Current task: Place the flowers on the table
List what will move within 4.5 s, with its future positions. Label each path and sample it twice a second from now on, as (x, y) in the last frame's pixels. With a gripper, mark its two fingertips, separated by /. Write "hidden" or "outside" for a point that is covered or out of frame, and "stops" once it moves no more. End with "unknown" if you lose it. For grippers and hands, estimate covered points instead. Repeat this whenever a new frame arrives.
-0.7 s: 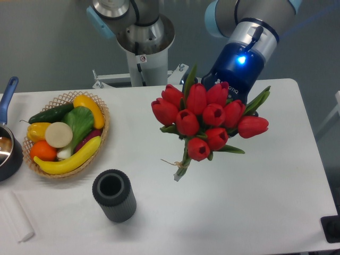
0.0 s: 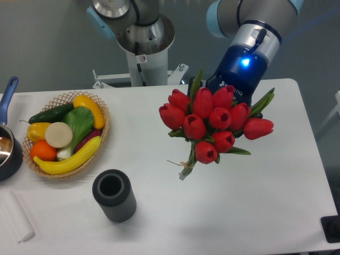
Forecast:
red tulip bouquet: (212, 126) (199, 142) (184, 158) (184, 168) (185, 176) (185, 183) (184, 187) (183, 192) stops
gripper: (209, 154)/(187, 141) (214, 154)/(191, 145) (196, 172)/(175, 166) (203, 173)/(186, 168) (199, 179)/(186, 171) (198, 183)/(188, 174) (198, 190)/(187, 181) (203, 194)/(182, 175) (216, 191)/(189, 173) (247, 164)/(213, 148)

